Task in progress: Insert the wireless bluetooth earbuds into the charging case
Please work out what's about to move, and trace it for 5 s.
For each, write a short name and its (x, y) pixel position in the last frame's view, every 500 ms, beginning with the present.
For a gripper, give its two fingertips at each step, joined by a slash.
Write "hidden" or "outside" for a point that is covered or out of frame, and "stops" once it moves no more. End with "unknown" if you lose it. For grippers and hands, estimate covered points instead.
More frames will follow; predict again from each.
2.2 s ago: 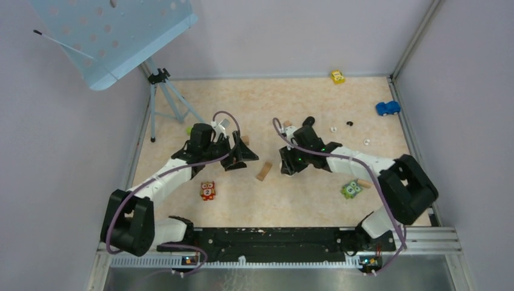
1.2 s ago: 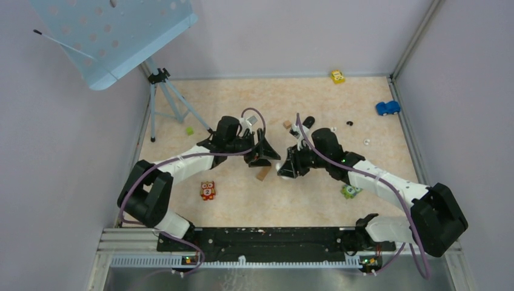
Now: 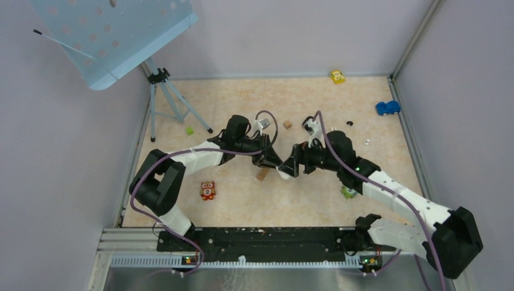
white charging case: (284, 172) (287, 164) (289, 160) (288, 160) (289, 158) (290, 157) (291, 157) (292, 158) (294, 157) stops
robot's left gripper: (283, 166)/(284, 165) (287, 160)/(287, 159) (288, 155)/(289, 155) (288, 155)/(289, 154) (287, 154)/(289, 153) (285, 152)/(287, 151) (286, 154)/(291, 151) stops
robot's right gripper: (279, 167)/(293, 160) (293, 163)/(297, 162) (297, 162)/(296, 162) (292, 158)/(291, 158) (289, 158)/(289, 159) (294, 155)/(294, 156) (295, 155)/(295, 156) (292, 157)/(292, 157) (297, 154)/(298, 155) stops

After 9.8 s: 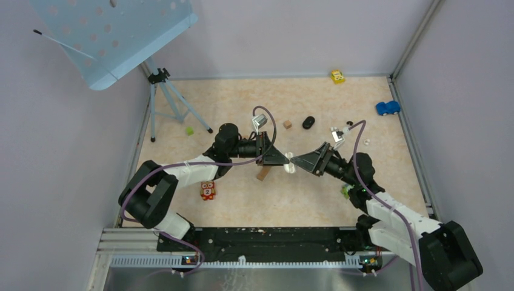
robot's left gripper: (288, 162)/(289, 161) (288, 162)/(289, 161) (288, 162)/(290, 160) (288, 163)/(290, 157) (281, 162)/(285, 160) (283, 163)/(287, 160) (286, 161)/(287, 157) (286, 159)/(287, 156) (285, 152)/(290, 150) (283, 155)/(290, 154) (277, 154)/(284, 152)

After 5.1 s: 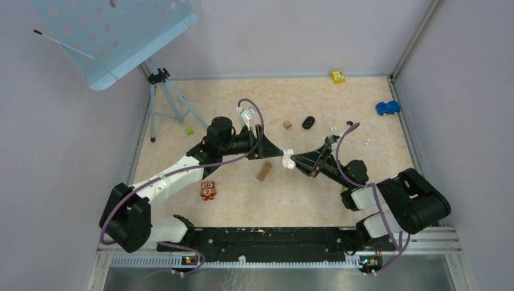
robot's left gripper: (276, 154)/(283, 153) (279, 163)/(283, 160) (282, 161)/(284, 158) (284, 160)/(286, 157) stops

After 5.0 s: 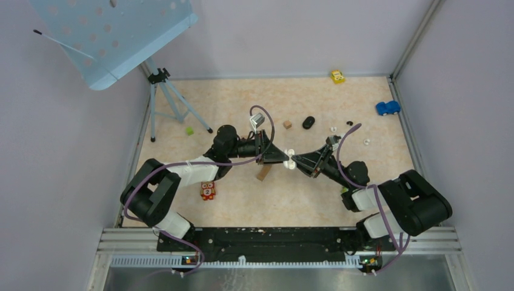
white charging case: (289, 159) (289, 160) (277, 156) (276, 161) (277, 161) (277, 161) (277, 162) (277, 162) (277, 162) (277, 162) (273, 158)
robot's left gripper: (288, 159)/(289, 157) (288, 159)/(288, 158) (276, 156)/(277, 155) (275, 162)/(276, 161) (276, 161)/(277, 160) (276, 160)/(276, 159) (276, 160)/(277, 158) (275, 161)/(277, 159) (275, 161)/(276, 159) (275, 161)/(276, 160) (271, 158)/(271, 157)
robot's right gripper: (291, 156)/(290, 159) (292, 156)/(290, 159) (298, 153)/(298, 157) (283, 160)/(289, 161) (278, 161)/(282, 162) (277, 161)/(278, 161) (278, 161)/(279, 161) (278, 161)/(279, 162) (278, 161)/(279, 162) (278, 161)/(279, 162) (288, 151)/(298, 153)

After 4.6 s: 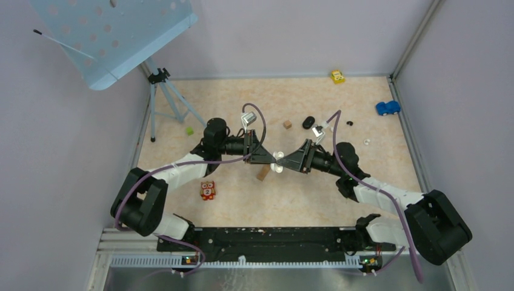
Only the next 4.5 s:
white earbud: (367, 142) hidden hidden hidden (367, 142) (366, 142) (363, 140) (354, 143) (345, 145) (337, 147)
robot's right gripper: (277, 161)/(280, 163) (306, 140)/(320, 144) (330, 144)/(339, 147) (351, 139)/(358, 142) (361, 138)/(367, 142) (360, 137)/(366, 140) (362, 137)/(368, 140) (368, 142)/(371, 143) (371, 141)/(371, 141) (338, 145)/(338, 145)

